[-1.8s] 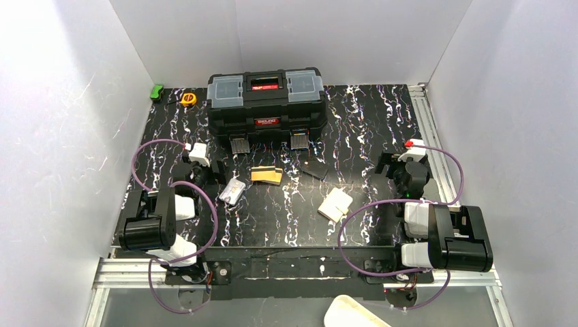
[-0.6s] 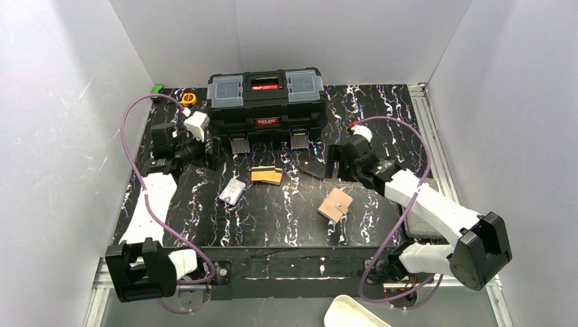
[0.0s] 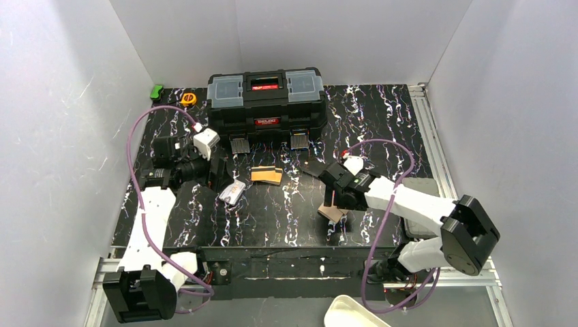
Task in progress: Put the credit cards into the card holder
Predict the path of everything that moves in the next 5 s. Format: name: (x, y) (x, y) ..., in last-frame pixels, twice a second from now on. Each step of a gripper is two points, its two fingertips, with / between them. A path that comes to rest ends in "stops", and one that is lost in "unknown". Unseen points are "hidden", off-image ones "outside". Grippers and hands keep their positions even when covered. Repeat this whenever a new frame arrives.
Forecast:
tan card holder: (335, 205) (335, 205) (321, 206) (312, 211) (311, 211) (311, 211) (311, 211) (302, 211) stops
left gripper: (228, 177)/(219, 191) (236, 189)/(223, 204) (240, 193)/(224, 207) (240, 193)/(224, 206) (232, 182)/(224, 199) (223, 169)/(224, 190) (222, 168)/(224, 190) (222, 163)/(224, 185) stops
right gripper: (326, 205)/(340, 208) (323, 204)/(336, 208) (309, 206)/(323, 209) (302, 206)/(317, 206) (311, 204)/(326, 203) (322, 201)/(337, 202) (316, 207)/(330, 206) (299, 212)/(313, 210) (303, 215)/(316, 212) (309, 220)/(322, 216) (307, 223)/(319, 220)

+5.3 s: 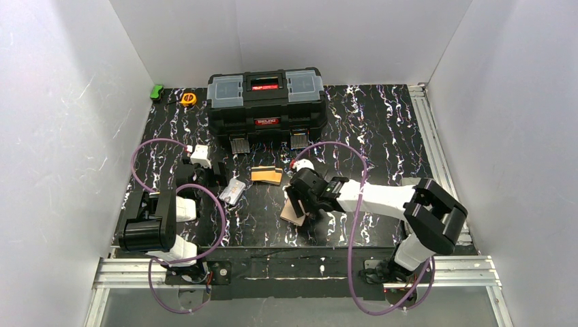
tan card holder: (296, 210) (296, 210) (296, 210) (296, 210) (297, 209) (298, 209) (299, 212) (302, 216) (304, 219) (305, 222) (307, 223)
left gripper: (222, 163)/(224, 184) (222, 163)/(224, 184) (222, 163)/(224, 184) (222, 163)/(224, 184) (222, 163)/(224, 184) (224, 152)/(223, 171) (248, 162)/(234, 175) (270, 187)/(248, 196) (274, 200)/(253, 206) (282, 209)/(261, 211) (293, 202)/(271, 200)
right gripper: (299, 216)/(312, 213) (295, 215)/(308, 212) (295, 215)/(307, 212) (297, 217)/(307, 214) (300, 217)/(308, 214) (302, 216)/(309, 214) (302, 211)/(308, 210) (305, 210)/(311, 211) (313, 216)/(318, 218) (320, 220)/(324, 224) (312, 209)/(316, 213)

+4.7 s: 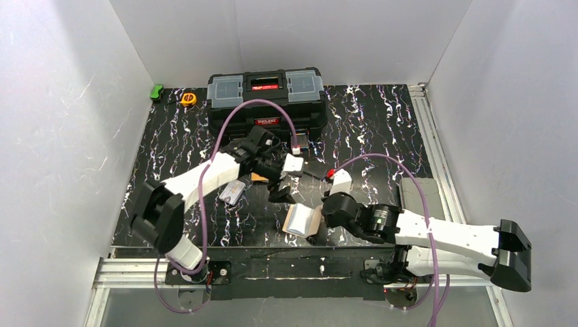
tan card holder: (303, 221) (309, 224) (299, 223) (293, 226) (293, 218) (294, 208) (290, 192) (293, 184) (297, 175) stops
left gripper: (294, 201)/(273, 201) (293, 203)/(270, 199) (279, 194)/(262, 207) (288, 181)/(274, 202) (288, 183)/(278, 199) (286, 188)/(282, 196) (277, 181)/(275, 186) (275, 176)/(273, 181) (278, 174)/(277, 178) stops
right gripper: (321, 215)/(324, 220) (306, 205)/(310, 208) (295, 199)/(299, 204) (289, 201)/(293, 206) (292, 197)/(302, 208) (297, 193)/(314, 211) (308, 193)/(327, 214) (312, 194)/(331, 212) (305, 196)/(327, 211) (302, 192)/(324, 206) (302, 184)/(312, 191)

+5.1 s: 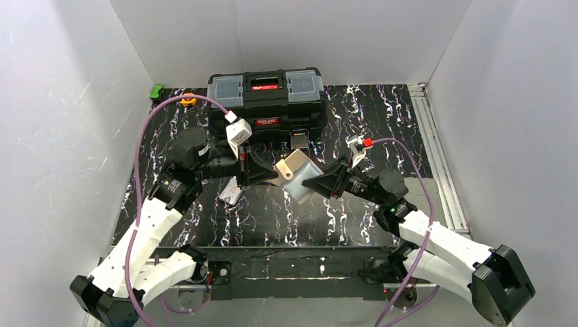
tan card holder: (299, 175) (294, 190) (291, 205) (292, 218) (290, 220) (289, 220) (289, 220) (290, 220) (291, 221) stops
left gripper: (279, 173)/(277, 178) (266, 184)/(268, 206) (269, 188)/(266, 216) (276, 212)/(270, 228) (279, 213)/(274, 230) (278, 214)/(274, 230) (278, 214)/(274, 228) (289, 216)/(283, 227) (296, 218)/(289, 227) (297, 218)/(289, 227) (300, 214)/(291, 225)
right gripper: (303, 182)/(308, 187) (301, 188)/(306, 193) (298, 203)/(303, 205) (300, 213)/(304, 214) stops

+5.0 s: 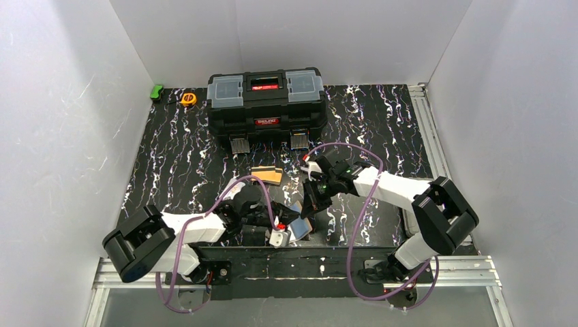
left gripper: (300, 214)/(291, 225) (299, 214)/(290, 224) (295, 218)/(288, 226) (292, 216)/(285, 227) (288, 209)/(282, 225) (285, 201)/(282, 219) (286, 209)/(282, 224) (287, 218)/(283, 230) (293, 222)/(287, 233) stops

